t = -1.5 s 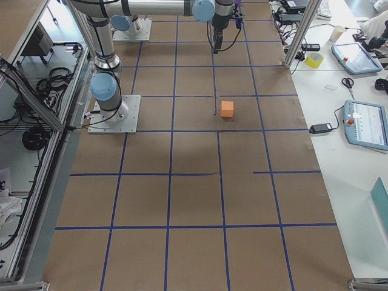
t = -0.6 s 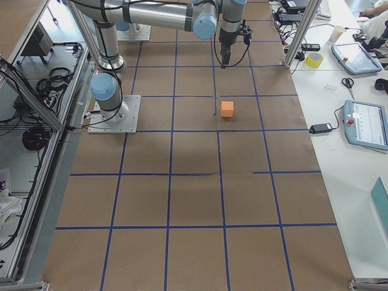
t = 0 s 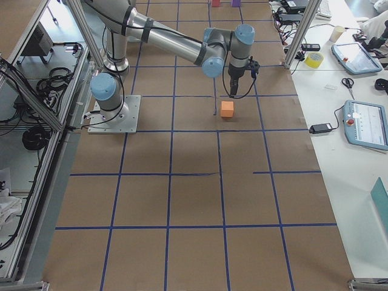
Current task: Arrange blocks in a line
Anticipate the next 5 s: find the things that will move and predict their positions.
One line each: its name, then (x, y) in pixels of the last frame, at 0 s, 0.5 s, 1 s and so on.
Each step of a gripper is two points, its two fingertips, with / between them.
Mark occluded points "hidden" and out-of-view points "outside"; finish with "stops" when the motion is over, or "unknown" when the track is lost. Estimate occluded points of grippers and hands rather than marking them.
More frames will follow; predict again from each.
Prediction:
orange block: (227, 109) (227, 109) (227, 109) (227, 105) (228, 86) (228, 68) (228, 58) stops
robot's right gripper: (231, 85)/(231, 97) (231, 101)/(230, 113) (228, 105)/(227, 116) (228, 105)/(227, 113) (227, 79)/(227, 86) (226, 59)/(226, 65) (228, 57)/(227, 63) (226, 56)/(226, 62) (225, 56)/(226, 62) (226, 55)/(226, 63) (228, 48)/(229, 58)

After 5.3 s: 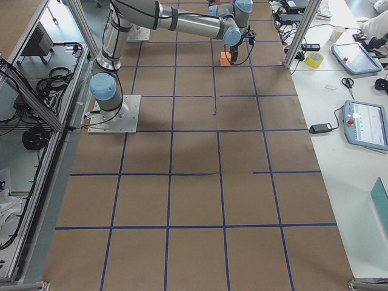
robot's left gripper: (209, 2)/(211, 10) (222, 21)/(224, 30) (230, 44)/(231, 53) (228, 51)/(228, 61) (227, 51)/(227, 61) (225, 54)/(225, 62) (228, 48)/(229, 53) (231, 24)/(234, 28) (226, 7)/(229, 10) outside outside
robot's right gripper: (230, 54)/(231, 65) (216, 38)/(217, 50) (210, 29)/(211, 41) (208, 31)/(210, 43) stops

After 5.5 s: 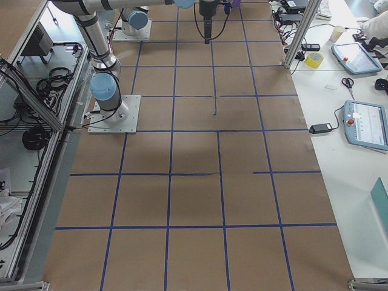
robot's left gripper: outside outside outside outside outside/(227, 1) outside/(226, 3) (225, 0)/(226, 4) outside/(226, 4) outside/(226, 3) outside/(226, 3) outside

